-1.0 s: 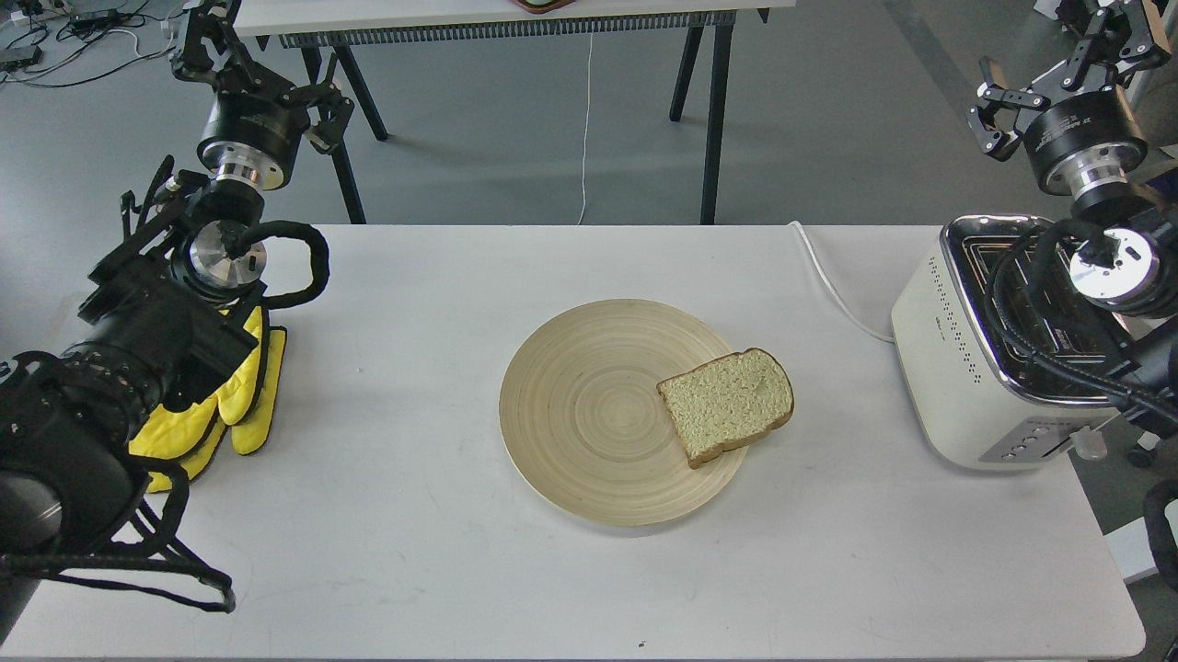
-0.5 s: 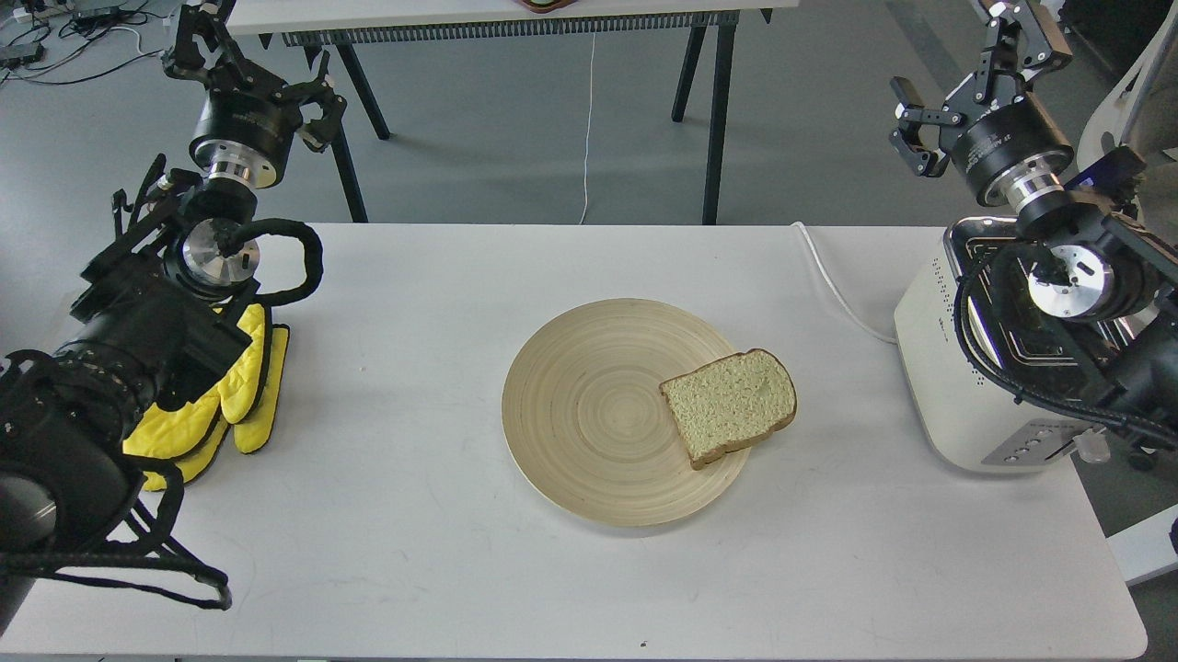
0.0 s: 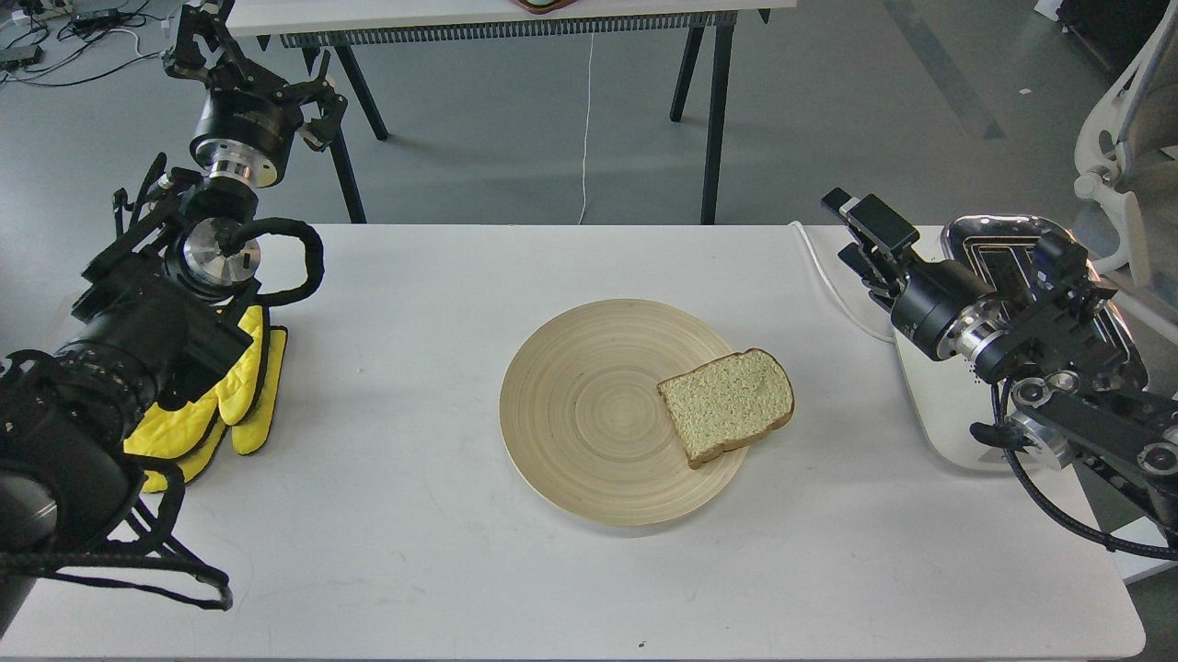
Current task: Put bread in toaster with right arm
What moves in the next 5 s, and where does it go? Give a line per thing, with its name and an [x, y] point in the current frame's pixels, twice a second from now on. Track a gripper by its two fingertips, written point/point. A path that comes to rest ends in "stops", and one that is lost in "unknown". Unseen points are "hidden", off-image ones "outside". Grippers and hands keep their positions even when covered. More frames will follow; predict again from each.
slice of bread: [727, 405] [727, 405] [764, 355] [802, 305] [922, 212] [1003, 227] [1054, 246] [1045, 263] [1036, 280] [1014, 299] [1014, 302]
right gripper: [830, 197]/[845, 252] [803, 336]/[827, 374] [826, 297]/[844, 327] [849, 257]/[863, 279] [963, 173]/[971, 191] [1038, 193]/[1043, 211] [1082, 215]/[1085, 235] [1066, 227]/[1070, 244] [1052, 239]/[1056, 254] [1040, 165]/[1071, 150] [1029, 86]/[1110, 5]

